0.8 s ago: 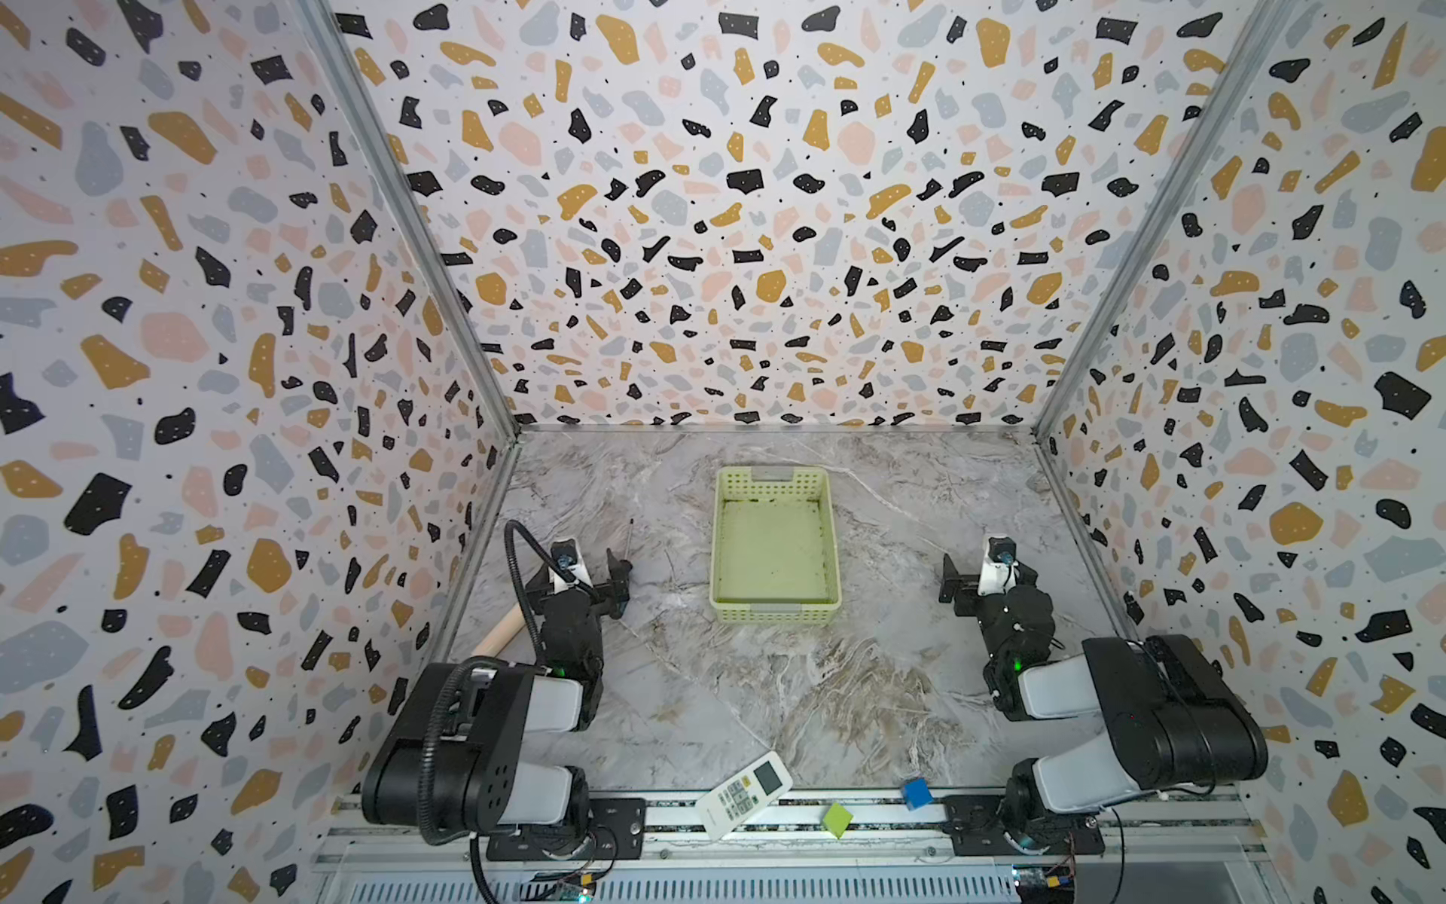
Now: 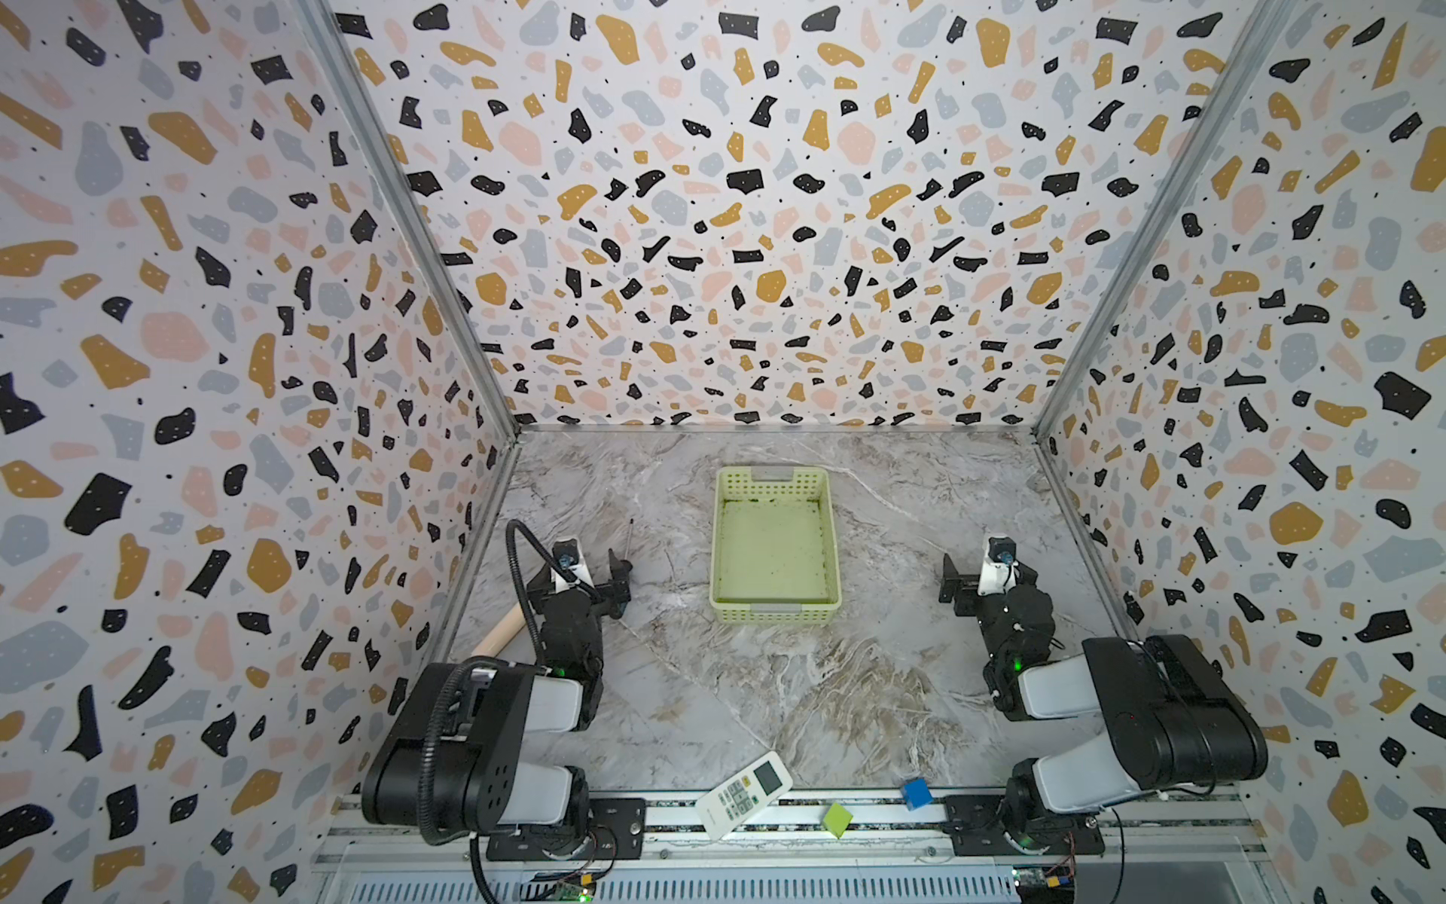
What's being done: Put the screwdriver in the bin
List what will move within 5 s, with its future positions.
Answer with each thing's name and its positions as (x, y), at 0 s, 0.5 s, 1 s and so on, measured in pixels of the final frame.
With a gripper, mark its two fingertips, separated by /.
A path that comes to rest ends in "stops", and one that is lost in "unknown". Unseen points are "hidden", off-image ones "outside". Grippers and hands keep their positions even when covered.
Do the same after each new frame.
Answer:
green-handled screwdriver: (621, 579) (621, 579) (621, 579) (621, 579) (621, 579) (621, 579) (621, 579) (621, 579) (621, 579) (621, 579) (691, 550)
left gripper: (542, 565)/(612, 551) (542, 565)/(612, 551) (511, 506)/(583, 482) (542, 554)/(610, 534) (574, 601)/(637, 587) (583, 602)/(636, 590) (592, 603)/(636, 592) (600, 603)/(635, 595) (605, 602)/(632, 597) (610, 601)/(630, 599) (680, 571)/(700, 570)
right gripper: (947, 556)/(1021, 563) (947, 556)/(1021, 563) (953, 531)/(1035, 542) (956, 513)/(1034, 522) (958, 495)/(1033, 502) (960, 505)/(1033, 511) (963, 514)/(1033, 519) stops

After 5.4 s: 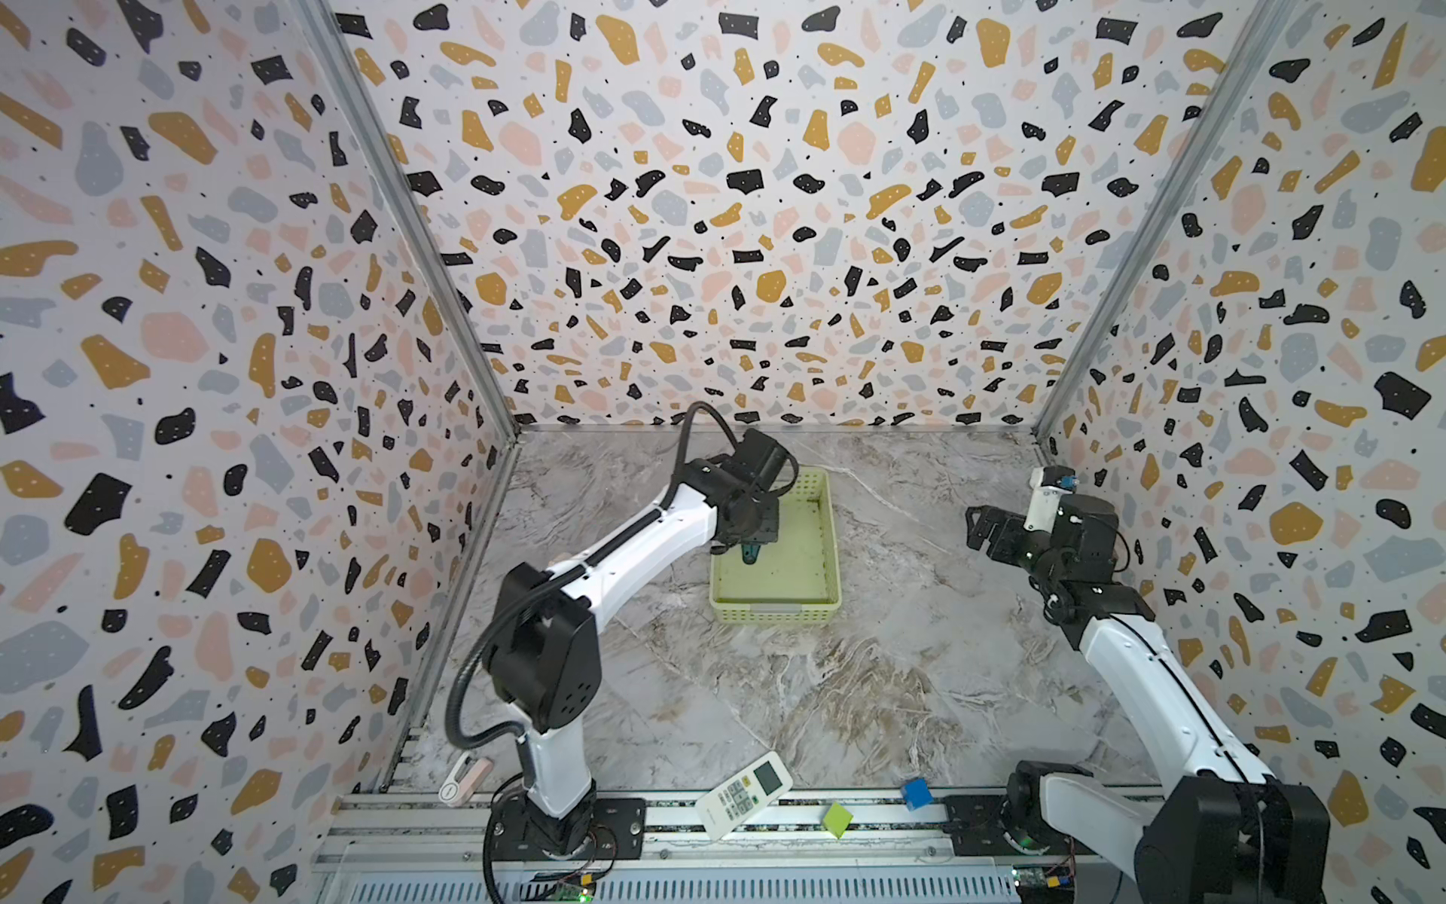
green-handled screwdriver: (752, 524) (781, 540) stops
left gripper: (741, 545)/(761, 545) (770, 561)/(791, 561) (768, 572)/(791, 572) (761, 555)/(806, 554) (752, 534)/(817, 532) (681, 506)/(748, 501) (561, 553)/(633, 535) (543, 589)/(606, 561) (528, 585)/(593, 557) stops
right gripper: (969, 511)/(1037, 515) (971, 511)/(1039, 515) (974, 511)/(1042, 515) (974, 511)/(1042, 515) (974, 511)/(1042, 516) (980, 519)/(1046, 524) (972, 539)/(1042, 546) (953, 564)/(1028, 570) (939, 561)/(1016, 566) stops

